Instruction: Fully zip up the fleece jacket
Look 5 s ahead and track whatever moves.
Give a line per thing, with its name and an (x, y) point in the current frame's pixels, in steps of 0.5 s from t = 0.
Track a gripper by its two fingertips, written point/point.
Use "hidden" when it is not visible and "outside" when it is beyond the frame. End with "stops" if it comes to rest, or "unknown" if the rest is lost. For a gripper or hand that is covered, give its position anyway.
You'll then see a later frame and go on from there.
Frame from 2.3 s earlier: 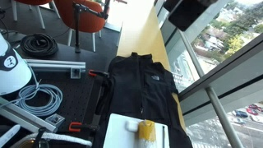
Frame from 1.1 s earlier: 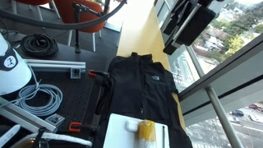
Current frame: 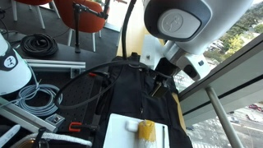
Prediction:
jacket zipper pull: (142, 110) (142, 110) (142, 110) (142, 110) (142, 110) (142, 110) (142, 110) (142, 110) (142, 108) (142, 99) (141, 88)
gripper: (151, 95)/(152, 77) (143, 104)/(143, 87) (140, 108)/(141, 91) (144, 111)/(143, 95) (143, 111)/(143, 96) (143, 114)/(142, 99) (142, 112)/(142, 103) (141, 108)/(141, 107) (141, 105)/(141, 104) (140, 98)/(140, 97) (139, 88)/(139, 87)

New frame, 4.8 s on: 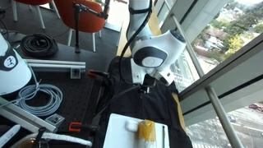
jacket zipper pull: (141, 93) (141, 81) (141, 73) (140, 67) (140, 62) (140, 58) (140, 54) stops
gripper: (140, 92)/(140, 91) (140, 82)/(140, 81) (140, 74)/(140, 73) (141, 69)/(140, 68) (139, 65)/(139, 65) (140, 58)/(140, 57) (141, 53)/(141, 52) (140, 50)/(140, 49) (140, 52)/(140, 52) (141, 58)/(141, 58) (141, 67)/(140, 63)

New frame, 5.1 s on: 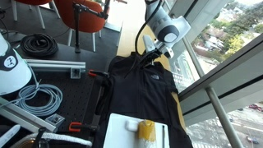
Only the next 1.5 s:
gripper: (142, 68)/(140, 63) (147, 85)/(143, 73) (158, 85)/(153, 70) (165, 79)/(159, 63)

